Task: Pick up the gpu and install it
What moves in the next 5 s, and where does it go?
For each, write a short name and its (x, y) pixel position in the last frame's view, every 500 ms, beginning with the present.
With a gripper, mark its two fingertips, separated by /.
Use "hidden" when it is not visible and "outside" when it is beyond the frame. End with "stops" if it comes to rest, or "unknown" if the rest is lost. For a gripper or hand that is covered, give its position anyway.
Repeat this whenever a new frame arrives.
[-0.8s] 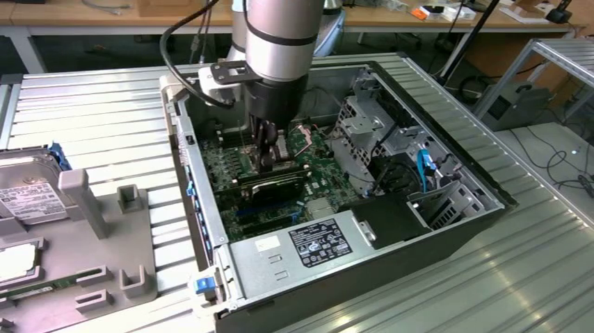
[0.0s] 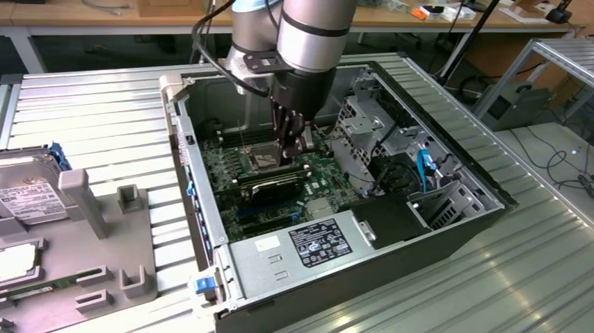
gripper: (283, 160)/(283, 160) (284, 157)/(284, 157) (279, 160)/(279, 160) (271, 164)/(271, 165) (260, 171)/(260, 171) (255, 175)/(255, 175) (255, 176)/(255, 177) (254, 178)/(254, 178) (252, 180)/(252, 181) (250, 182)/(250, 182) (249, 184)/(249, 184)

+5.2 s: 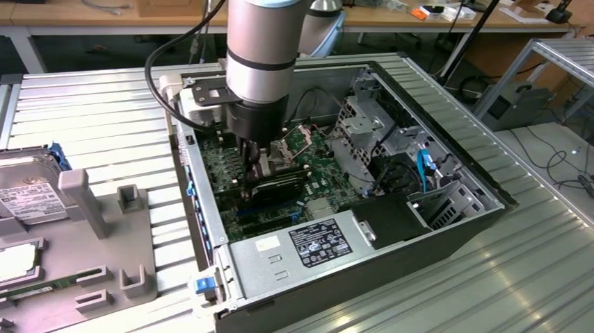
gripper: (246, 185)/(247, 185) (246, 187)/(246, 187) (246, 188)/(246, 189) (247, 182)/(247, 182) (260, 177)/(260, 178) (278, 174)/(278, 174) (286, 175)/(286, 176) (287, 177)/(287, 177) (287, 178)/(287, 178) (288, 177)/(288, 177) (293, 161)/(293, 162)

